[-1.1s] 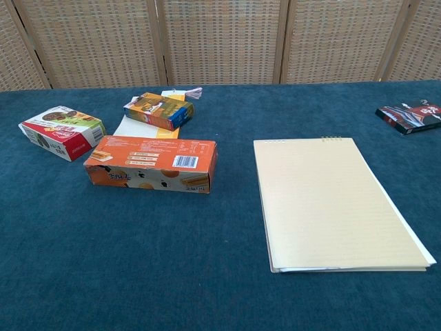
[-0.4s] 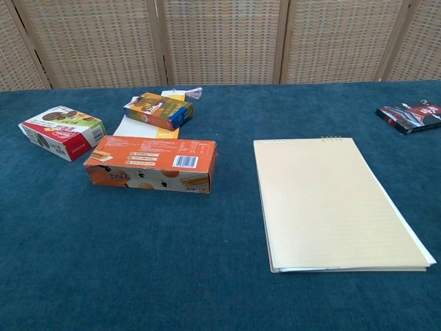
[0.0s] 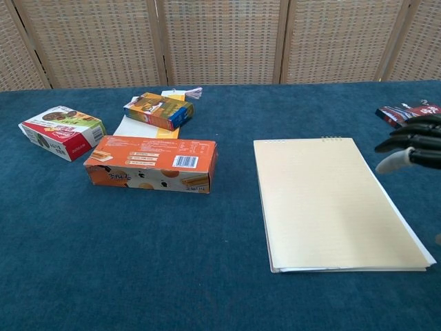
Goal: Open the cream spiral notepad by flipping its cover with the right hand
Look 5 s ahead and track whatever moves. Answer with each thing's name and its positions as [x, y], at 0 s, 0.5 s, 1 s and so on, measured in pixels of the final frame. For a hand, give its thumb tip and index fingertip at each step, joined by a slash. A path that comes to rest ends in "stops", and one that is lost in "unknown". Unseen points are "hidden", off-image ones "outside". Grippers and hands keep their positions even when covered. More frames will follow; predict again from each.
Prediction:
cream spiral notepad: [332, 206] [332, 206] [332, 206] [332, 206] [332, 206] [331, 205] [324, 198] [313, 187] [303, 178] [296, 170] [294, 169]
right robot hand: [436, 239]/[377, 170] [415, 270]/[355, 210] [402, 273]/[351, 225] [397, 269]/[348, 226] [395, 272]/[348, 230] [393, 270]/[347, 228] [383, 256]/[342, 218] [371, 232]/[335, 198] [354, 212]/[321, 183] [345, 189]/[325, 170] [340, 179]/[335, 173]

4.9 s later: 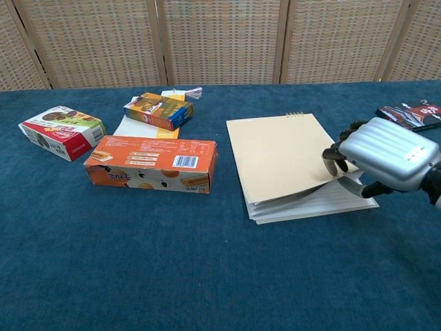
cream spiral notepad: [294, 169] [298, 173] [316, 200] [342, 249] [349, 263] [350, 259] [345, 216] [340, 197] [336, 205] [332, 216] [329, 221]
right robot hand: [338, 179]/[334, 174] [350, 180]/[343, 173] [383, 195]/[373, 189] [428, 245]/[416, 237] [440, 283]/[440, 261] [436, 222]/[422, 207] [396, 120]/[386, 97] [367, 72]/[361, 52] [356, 77]/[351, 50] [367, 76]/[371, 22] [393, 60]/[407, 0]

